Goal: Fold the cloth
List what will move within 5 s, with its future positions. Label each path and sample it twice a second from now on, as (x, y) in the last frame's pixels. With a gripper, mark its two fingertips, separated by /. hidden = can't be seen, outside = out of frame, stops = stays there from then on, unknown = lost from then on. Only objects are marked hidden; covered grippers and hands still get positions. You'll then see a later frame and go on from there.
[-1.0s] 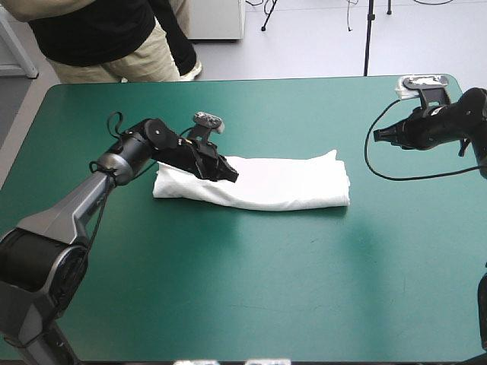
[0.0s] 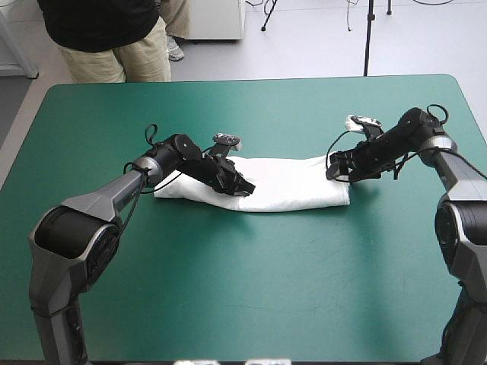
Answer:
white cloth: (254, 183) (242, 181) (230, 179) (216, 177) (206, 178) (201, 179) (200, 179) (200, 179) (200, 179) (215, 178) (249, 173)
left gripper: (250, 195)/(254, 188) (220, 183)/(224, 175) (190, 171)/(195, 163) (165, 162)/(169, 153) (161, 163)/(166, 154) (161, 163)/(167, 154) (158, 162)/(163, 153) stops
right gripper: (328, 177)/(335, 176) (292, 169)/(297, 167) (256, 161)/(259, 158) (215, 156)/(217, 152) (177, 170)/(178, 166) (162, 183)/(165, 180) (174, 157)/(182, 154) (219, 149)/(227, 151) (235, 164)/(243, 173) (241, 172)/(247, 179) (265, 173)/(266, 170)

